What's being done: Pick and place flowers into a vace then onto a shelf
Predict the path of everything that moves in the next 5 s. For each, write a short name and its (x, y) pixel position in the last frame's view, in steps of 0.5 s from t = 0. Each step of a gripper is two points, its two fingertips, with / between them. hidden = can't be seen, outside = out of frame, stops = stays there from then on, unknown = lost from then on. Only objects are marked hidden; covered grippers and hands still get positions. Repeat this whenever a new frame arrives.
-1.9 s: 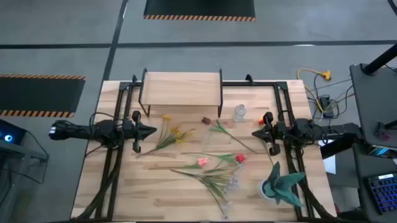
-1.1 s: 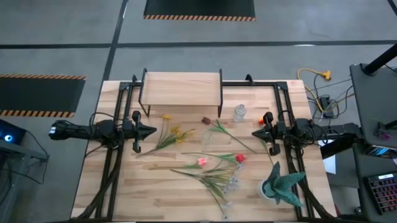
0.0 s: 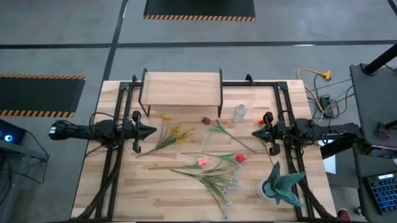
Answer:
robot's right gripper: (252, 134)/(252, 134) (252, 134)/(252, 134) (252, 134)/(252, 134) (252, 134)/(252, 134) (252, 134)/(252, 134) (252, 134)/(252, 134) (252, 134)/(252, 134) (252, 133)/(252, 133) (253, 125)/(253, 123) (257, 116)/(258, 108) (250, 113)/(255, 108)

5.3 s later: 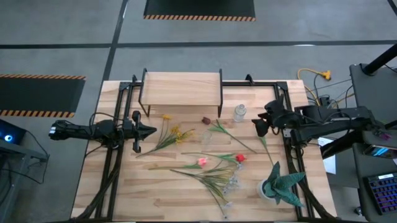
yellow-orange tulip: (265, 140) (265, 140) (265, 140) (265, 140) (265, 140) (265, 140) (265, 140) (267, 140) (263, 138) (257, 127) (252, 113)
robot's right gripper: (252, 121)/(258, 116) (264, 125)/(271, 121) (263, 125)/(270, 122) (261, 130)/(269, 127) (260, 131)/(268, 128) (260, 132)/(268, 130) (260, 133)/(265, 131) (263, 132)/(263, 132) (256, 128)/(256, 128) (248, 126)/(248, 126) (245, 113)/(245, 113)

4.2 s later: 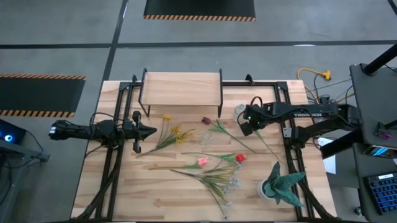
yellow-orange tulip: (260, 136) (255, 122) (251, 107) (251, 89) (249, 82) (249, 79) (245, 85) (244, 91) (244, 95) (239, 98) (234, 97)
robot's right gripper: (252, 126)/(252, 126) (246, 124)/(246, 124) (243, 105)/(243, 105) (250, 83)/(250, 83) (248, 77)/(248, 77) (248, 76)/(248, 75) (243, 79)/(243, 79) (243, 88)/(243, 88) (243, 93)/(244, 93) (238, 96)/(246, 92) (244, 97)/(255, 91)

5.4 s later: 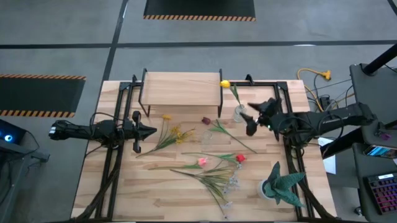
dark burgundy tulip: (227, 133) (227, 133) (227, 133) (227, 133) (227, 133) (228, 133) (229, 131) (230, 124) (232, 103) (244, 85) (249, 80)
robot's right gripper: (240, 113)/(247, 105) (230, 133)/(234, 124) (227, 139)/(232, 130) (227, 136)/(232, 129) (228, 136)/(233, 130) (231, 135)/(232, 134) (236, 134)/(236, 134) (235, 132)/(235, 132) (236, 108)/(236, 108) (244, 95)/(244, 95) (249, 88)/(249, 88)

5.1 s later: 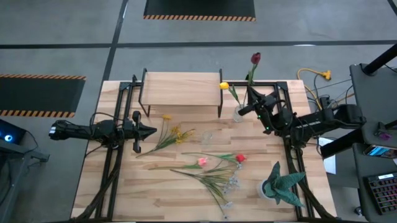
dark burgundy tulip: (250, 79) (247, 76) (249, 74) (243, 78) (241, 84) (241, 87) (242, 92) (241, 96) stops
robot's right gripper: (247, 87)/(247, 87) (244, 85)/(244, 85) (247, 83)/(247, 83) (243, 86)/(243, 86) (242, 91)/(242, 91) (242, 95)/(242, 95) (238, 98)/(243, 95) (244, 100)/(251, 96) (250, 112)/(257, 106) (248, 150)/(248, 141) (247, 169)/(243, 161)

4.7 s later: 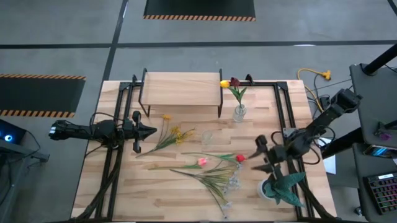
robot's left gripper: (157, 130)/(157, 130) (157, 130)/(157, 130) (157, 130)/(157, 131) (157, 130)/(157, 131) (156, 129)/(156, 129) (158, 125)/(158, 130) (164, 124)/(165, 131) (165, 125)/(167, 132) (167, 128)/(170, 134) (173, 133)/(175, 139) (172, 134)/(175, 143)
robot's right gripper: (251, 168)/(247, 160) (239, 158)/(236, 150) (250, 147)/(247, 139) (248, 141)/(248, 133) (248, 131)/(248, 124) (248, 130)/(248, 123) (246, 131)/(246, 125) (250, 127)/(250, 122) (252, 133)/(252, 128) stops

